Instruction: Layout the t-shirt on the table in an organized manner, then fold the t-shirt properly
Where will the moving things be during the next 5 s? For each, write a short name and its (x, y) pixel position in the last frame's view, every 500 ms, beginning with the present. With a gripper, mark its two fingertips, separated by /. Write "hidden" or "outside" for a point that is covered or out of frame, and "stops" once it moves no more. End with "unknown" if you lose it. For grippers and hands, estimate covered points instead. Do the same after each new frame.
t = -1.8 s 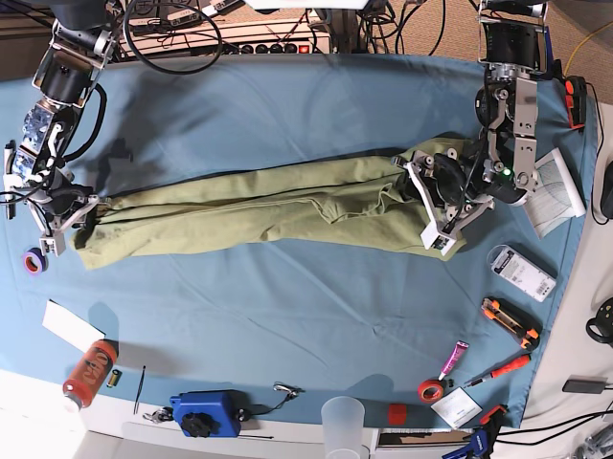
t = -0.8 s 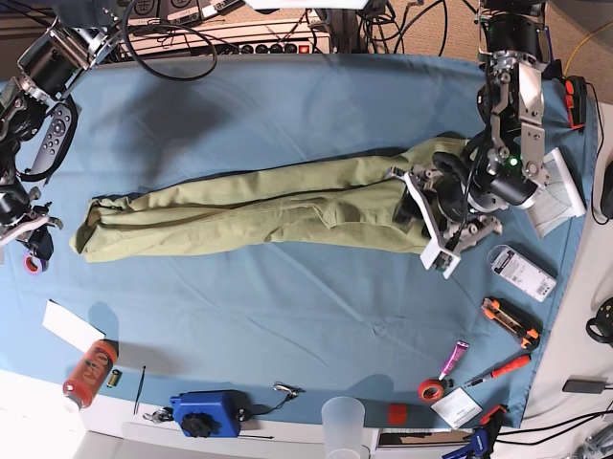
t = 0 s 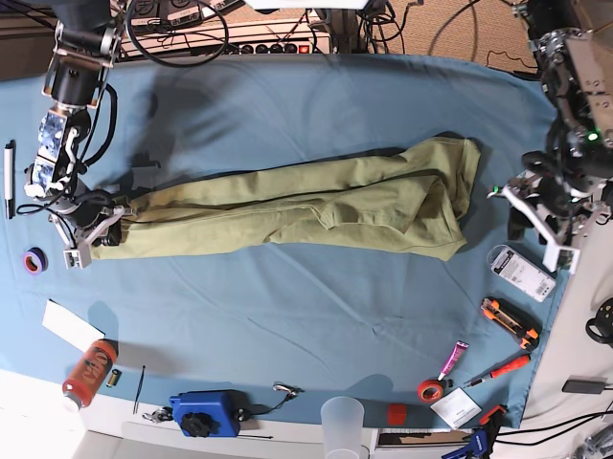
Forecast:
olive green t-shirt: (292, 207) (292, 207) (292, 207) (292, 207) (293, 207) (287, 206) (265, 206) (271, 206) (292, 207) stops
robot's left gripper: (540, 246)/(512, 243) (546, 228)/(520, 226) (542, 223)/(515, 220) (541, 222)/(514, 219) (541, 222)/(514, 219) (540, 222)/(513, 219) (539, 221)/(513, 218) (594, 213)/(568, 217) outside/(593, 207) (611, 204)/(588, 210) (611, 204)/(588, 209)
robot's right gripper: (120, 230)/(119, 230) (85, 237)/(85, 237) (84, 234)/(84, 234) (76, 234)/(60, 228) (106, 222)/(96, 214) (123, 227)/(121, 225) (79, 223)/(75, 222) (120, 229)/(115, 230) (208, 215)/(204, 218) (233, 199)/(225, 206) (261, 196)/(246, 209)

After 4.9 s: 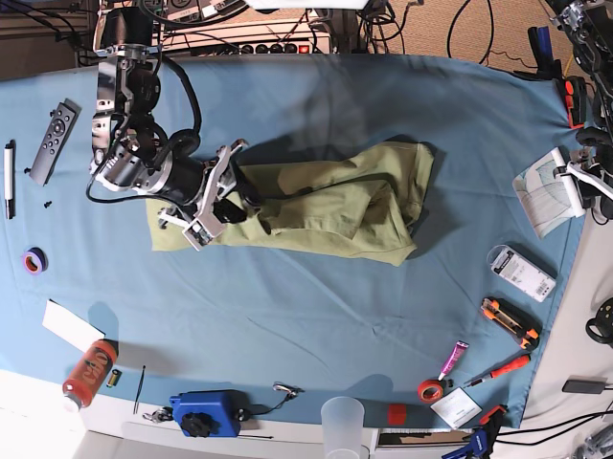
olive green t-shirt: (294, 208) (294, 207) (294, 208) (296, 211) (295, 211) (292, 210) (294, 210) (298, 214) (279, 216) (248, 214) (237, 220)
robot's left gripper: (611, 204)/(588, 210) (604, 207)/(580, 213) (555, 214)/(530, 215) (465, 221)/(439, 220) (425, 228)/(398, 227) (404, 209)/(381, 212) (393, 212)/(390, 213) (417, 228)/(413, 228) (317, 220)/(314, 218) (229, 243)/(226, 240) (207, 243)/(204, 241)
robot's right gripper: (260, 192)/(245, 206) (179, 230)/(179, 231) (186, 214)/(186, 214) (189, 222)/(188, 222) (189, 221)/(189, 221) (190, 220)/(189, 220) (193, 221)/(193, 222) (197, 245)/(186, 249) (188, 240)/(176, 243) (132, 248)/(118, 247) (110, 238)/(97, 235)

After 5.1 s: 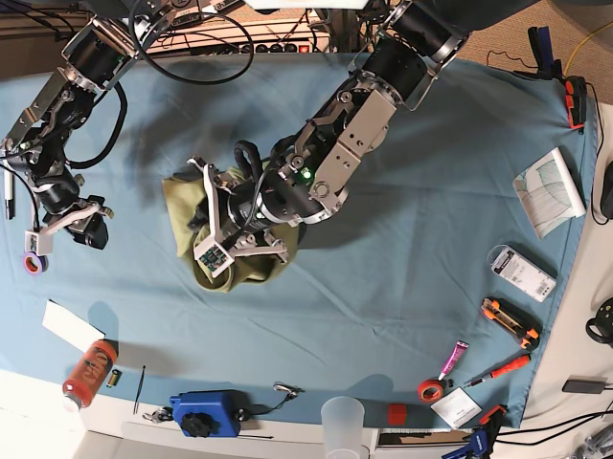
olive green t-shirt: (236, 222) (236, 217) (236, 216) (237, 215) (238, 213) (238, 212) (236, 208) stops
robot's left gripper: (201, 242)/(193, 234) (215, 255)/(199, 239) (209, 193)/(207, 191) (213, 182)/(212, 181) (216, 201)/(215, 200) (255, 212)/(254, 211) (248, 219)/(247, 219) (253, 211)/(252, 210) (245, 236)/(244, 235) (268, 225)/(268, 225) (263, 236)/(252, 225)
robot's right gripper: (110, 238)/(97, 235) (111, 239)/(99, 237) (116, 250)/(104, 248) (173, 252)/(161, 253) (205, 282)/(203, 282) (225, 249)/(225, 249) (215, 237)/(214, 237) (214, 236)/(214, 236) (213, 242)/(213, 242) (213, 241)/(212, 241) (202, 257)/(189, 259)

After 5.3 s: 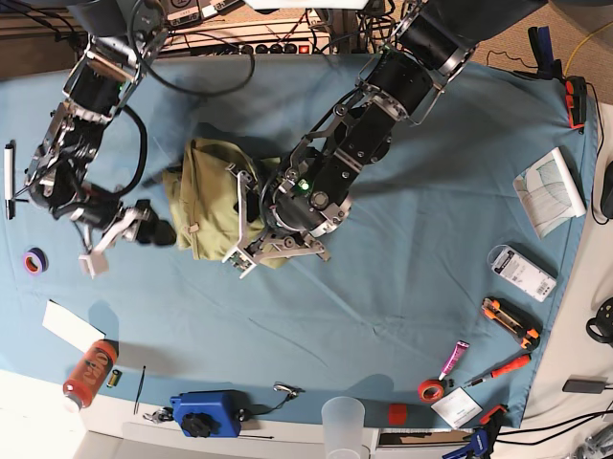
olive green t-shirt: (234, 206) (238, 204) (240, 216) (238, 239) (247, 251) (264, 259) (284, 256) stops
robot's left gripper: (264, 238)/(248, 225) (262, 238)/(247, 224) (264, 230)/(248, 217) (250, 219)/(234, 206) (249, 220)/(234, 206) (262, 225)/(246, 212) (272, 225)/(257, 212) (332, 267)/(331, 266) (422, 311)/(420, 311) (462, 258)/(461, 258) (488, 174)/(486, 174)
robot's right gripper: (177, 233)/(163, 234) (199, 200)/(185, 202) (202, 212)/(198, 214) (202, 253)/(198, 256) (233, 286)/(230, 290) (262, 302)/(260, 306) (277, 305)/(271, 314) (212, 360)/(212, 360) (181, 318)/(180, 318) (162, 224)/(162, 224) (164, 128)/(163, 129)

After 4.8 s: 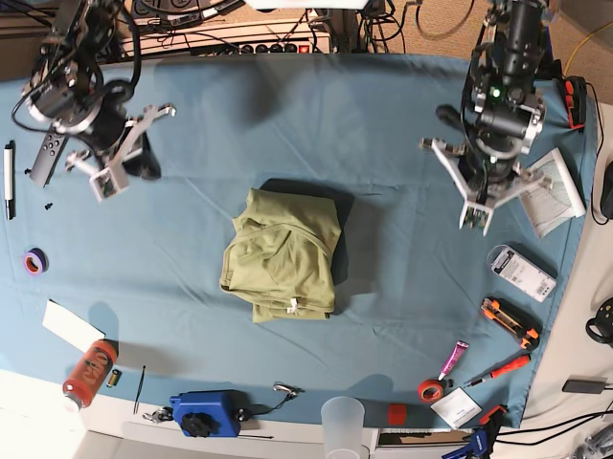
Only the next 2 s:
robot's left gripper: (473, 206)/(472, 205) (509, 121)/(508, 121) (514, 36)/(513, 36) outside outside
robot's right gripper: (159, 164)/(159, 164) (173, 83)/(172, 83) (169, 18)/(169, 18) outside outside

